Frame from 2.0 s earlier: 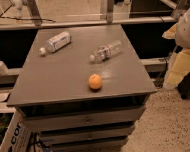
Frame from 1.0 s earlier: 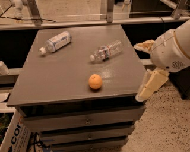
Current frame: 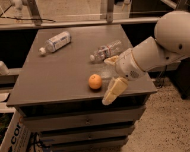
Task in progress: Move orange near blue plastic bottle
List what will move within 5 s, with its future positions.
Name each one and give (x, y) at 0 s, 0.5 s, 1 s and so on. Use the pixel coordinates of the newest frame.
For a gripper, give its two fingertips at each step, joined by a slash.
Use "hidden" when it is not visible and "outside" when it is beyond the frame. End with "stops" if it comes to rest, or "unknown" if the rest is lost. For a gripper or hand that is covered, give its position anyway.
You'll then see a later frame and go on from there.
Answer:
orange: (95, 82) (95, 82) (95, 82) (95, 82) (95, 82) (95, 81) (94, 78) (84, 67) (73, 56) (73, 54) (72, 52)
robot gripper: (104, 61)/(105, 103) (102, 61)/(102, 102) (99, 59)/(98, 99) (99, 60)/(97, 100) (96, 64)/(93, 96) (93, 71)/(91, 90) (91, 71)/(89, 85) (81, 61)/(78, 74) (71, 50)/(67, 62) (70, 48)/(66, 60) (69, 47)/(66, 58)

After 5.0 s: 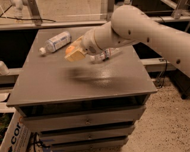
orange: (72, 52) (70, 49) (67, 45) (66, 46) (64, 46) stops
robot gripper: (69, 47)/(66, 58) (68, 43)/(64, 54) (65, 41)/(62, 50) (63, 41)/(60, 50) (62, 41)/(59, 50) (61, 41)/(58, 49) (61, 41)/(58, 49) (62, 40)/(58, 50) (64, 37)/(57, 52) (65, 34)/(55, 55) (70, 32)/(58, 55)

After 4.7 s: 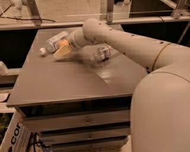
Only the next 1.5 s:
robot gripper: (66, 34)/(55, 56) (71, 32)/(60, 54) (77, 30)/(65, 52) (81, 28)/(68, 51)

